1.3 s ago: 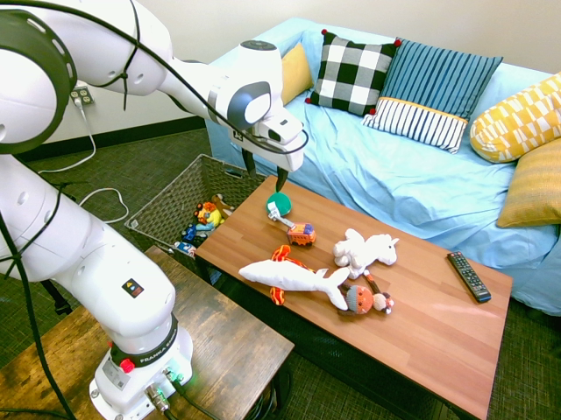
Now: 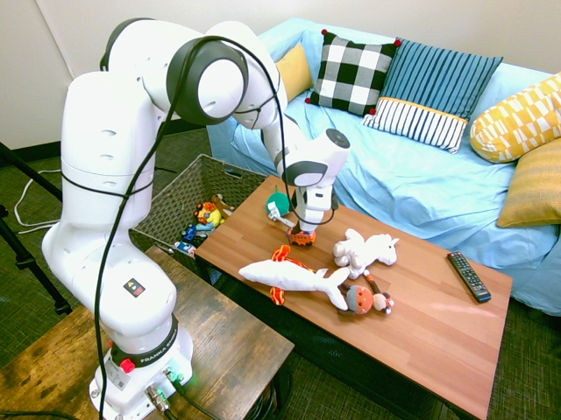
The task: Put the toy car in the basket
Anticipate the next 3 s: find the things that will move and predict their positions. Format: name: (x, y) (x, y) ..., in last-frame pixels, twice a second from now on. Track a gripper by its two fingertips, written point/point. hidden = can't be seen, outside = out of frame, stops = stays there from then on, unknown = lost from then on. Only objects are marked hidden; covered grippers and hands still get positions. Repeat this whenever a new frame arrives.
orange toy fire truck: (299, 232) (299, 232) (298, 232) (297, 232) (262, 211) (224, 189) (191, 170)
gripper: (294, 231)/(292, 210) (303, 237)/(301, 218) (301, 240)/(299, 223) (302, 235)/(301, 225) (301, 195)/(298, 185) (206, 137)/(201, 130) (195, 165)/(189, 160)

